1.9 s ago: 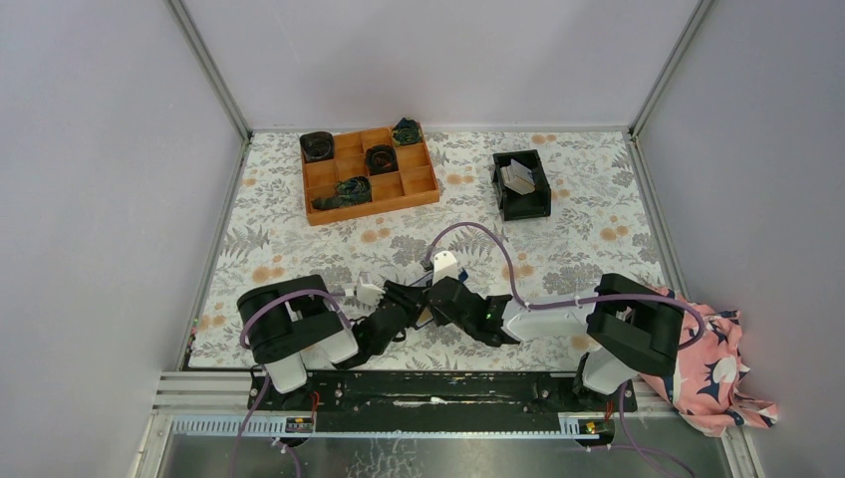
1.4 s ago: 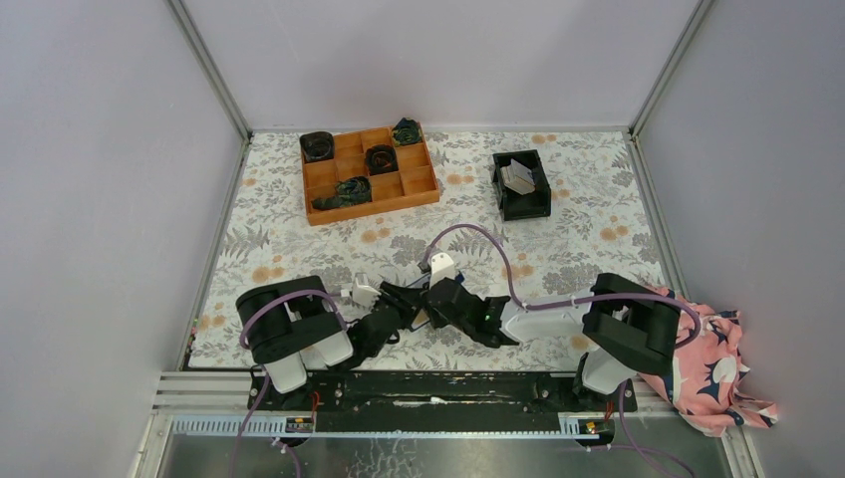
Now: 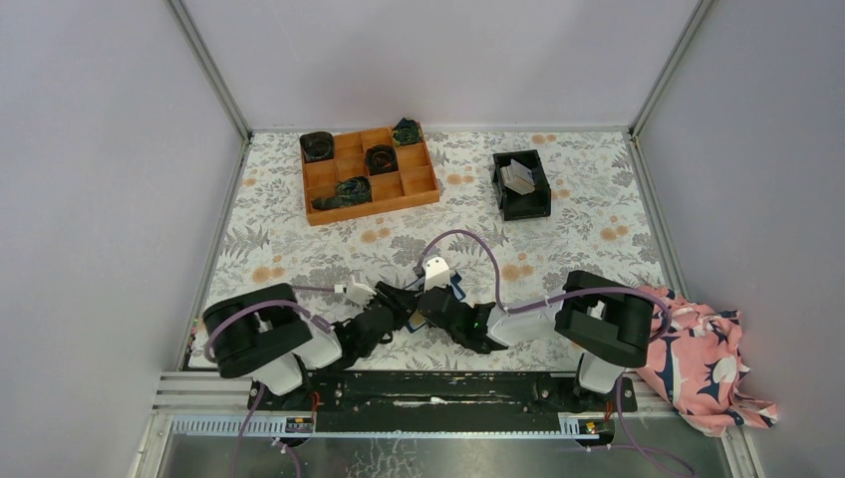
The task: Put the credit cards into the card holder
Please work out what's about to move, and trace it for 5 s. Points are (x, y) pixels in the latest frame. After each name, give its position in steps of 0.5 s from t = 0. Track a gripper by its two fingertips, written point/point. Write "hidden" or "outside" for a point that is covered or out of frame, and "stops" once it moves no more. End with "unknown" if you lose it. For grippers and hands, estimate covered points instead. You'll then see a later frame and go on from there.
gold card: (417, 313) (415, 312) (413, 309) (414, 306) (417, 301) (419, 295) stops
robot's left gripper: (416, 300)/(423, 292) (398, 305)/(407, 297) (388, 314)/(399, 307) (391, 315)/(402, 307) (396, 301)/(405, 293) (397, 280)/(406, 272) (395, 275)/(405, 267) (385, 282)/(396, 275) stops
robot's right gripper: (426, 299)/(426, 299) (422, 294)/(423, 294) (418, 282)/(430, 276) (462, 258)/(476, 253) (499, 183)/(516, 184) (508, 160)/(525, 161) (505, 160)/(521, 161) (505, 165)/(517, 166) (503, 167)/(512, 168) stops

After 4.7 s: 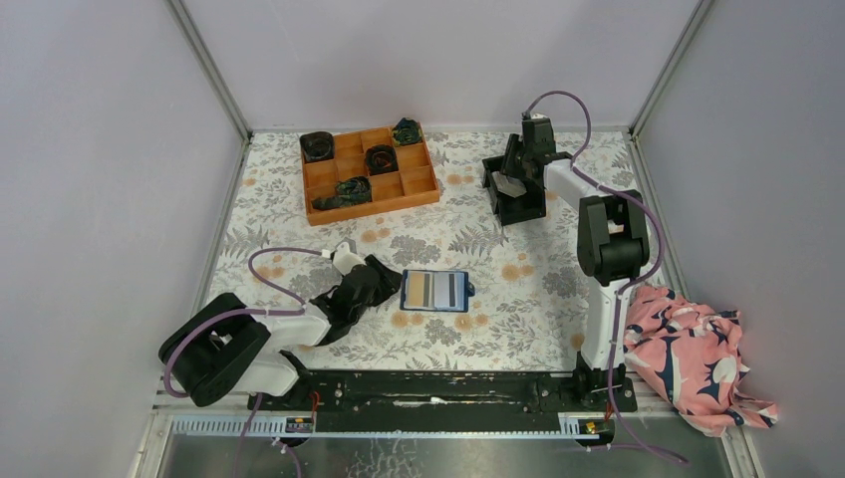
white card with black stripe: (512, 181) (512, 181) (511, 180) (495, 225) (480, 271) (468, 279) (456, 287) (446, 279) (438, 246) (435, 233) (439, 231)
robot's left gripper: (388, 282)/(400, 274) (389, 282)/(401, 274) (391, 280)/(403, 272) (402, 260)/(415, 255) (434, 249)/(446, 252) (453, 271)/(460, 279) (455, 284)/(455, 284) (446, 271)/(446, 271) (431, 237)/(431, 237) (429, 222)/(429, 222) (433, 220)/(433, 220)
robot's right gripper: (500, 169)/(509, 171) (500, 168)/(504, 169) (515, 167)/(515, 167) (523, 176)/(523, 176) (485, 253)/(485, 253) (471, 276)/(471, 276) (463, 277)/(463, 277) (465, 261)/(484, 256) (502, 196)/(536, 197) (470, 207)/(493, 204) (452, 220)/(465, 218)

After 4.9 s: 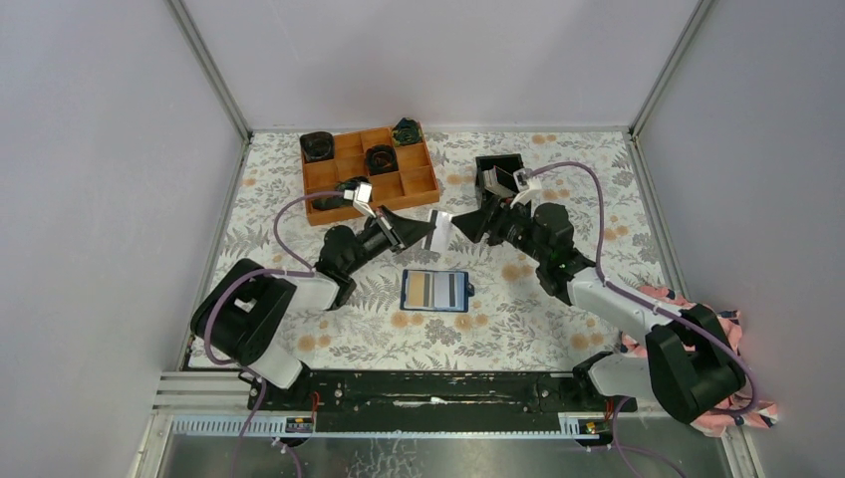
white card with black stripe: (438, 231) (441, 232) (442, 235) (448, 247) (457, 264) (466, 281) (470, 285) (470, 287) (471, 288) (468, 288) (458, 285)
robot's left gripper: (432, 220)/(432, 220) (435, 220)/(435, 220) (432, 218)/(432, 216) (408, 241)/(417, 237) (412, 276)/(422, 274) (413, 286)/(422, 285) stops
robot's right gripper: (453, 218)/(467, 216) (446, 226)/(454, 226) (442, 226)/(442, 226) (447, 249)/(447, 249) (463, 282)/(463, 282) (466, 288)/(466, 288) (469, 278)/(469, 278) (470, 279)/(470, 279) (470, 281)/(470, 281) (468, 284)/(468, 284) (462, 279)/(462, 279)

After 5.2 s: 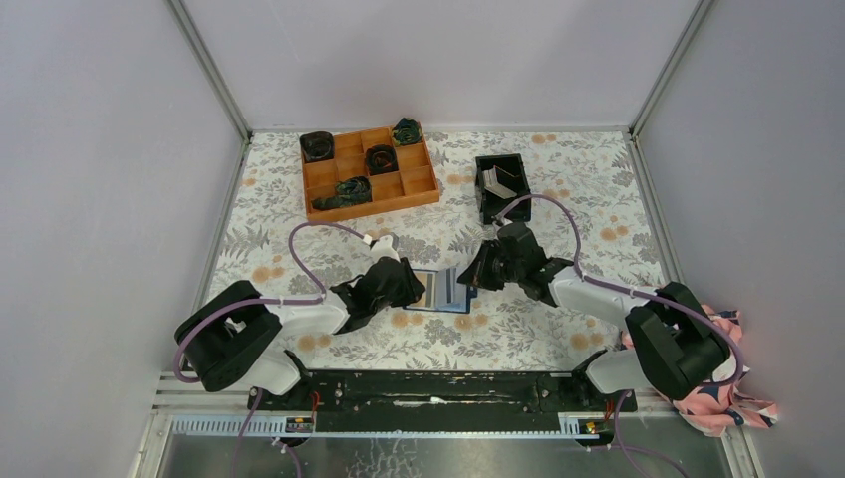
white card with black stripe: (454, 284) (427, 285) (421, 287) (422, 289) (430, 292) (431, 295) (426, 295) (425, 293) stops
robot's left gripper: (416, 288)/(424, 287) (415, 290)/(423, 288) (398, 293)/(407, 291) (399, 296)/(409, 294) (410, 292)/(423, 290) (416, 289)/(427, 287) (419, 288)/(423, 287) (420, 283)/(420, 283) (416, 286)/(418, 285) (407, 288)/(408, 288) (408, 292)/(408, 292)
robot's right gripper: (459, 279)/(459, 279) (434, 276)/(434, 276) (434, 282)/(434, 282) (436, 282)/(436, 282) (440, 278)/(440, 278) (432, 286)/(432, 286) (427, 289)/(427, 289) (428, 287)/(428, 287) (431, 287)/(431, 287) (442, 281)/(442, 281) (445, 280)/(445, 280)

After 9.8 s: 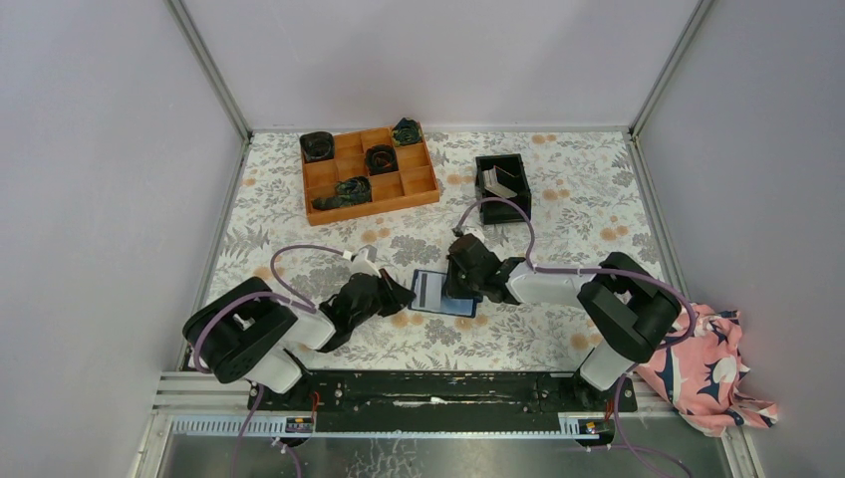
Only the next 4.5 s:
robot's left gripper: (415, 293)/(415, 293) (413, 295)/(413, 295) (413, 297)/(413, 297) (412, 299)/(414, 298) (404, 291)/(410, 289) (421, 275)/(428, 274) (440, 263)/(447, 262) (451, 239)/(459, 238) (458, 225)/(465, 223) (467, 219)/(474, 217)
robot's right gripper: (443, 291)/(443, 291) (443, 295)/(443, 295) (441, 297)/(441, 297) (440, 300)/(440, 300) (442, 292)/(444, 292) (468, 217)/(476, 217) (496, 182)/(508, 183) (495, 164)/(506, 165) (492, 170)/(503, 171) (492, 173)/(498, 174)

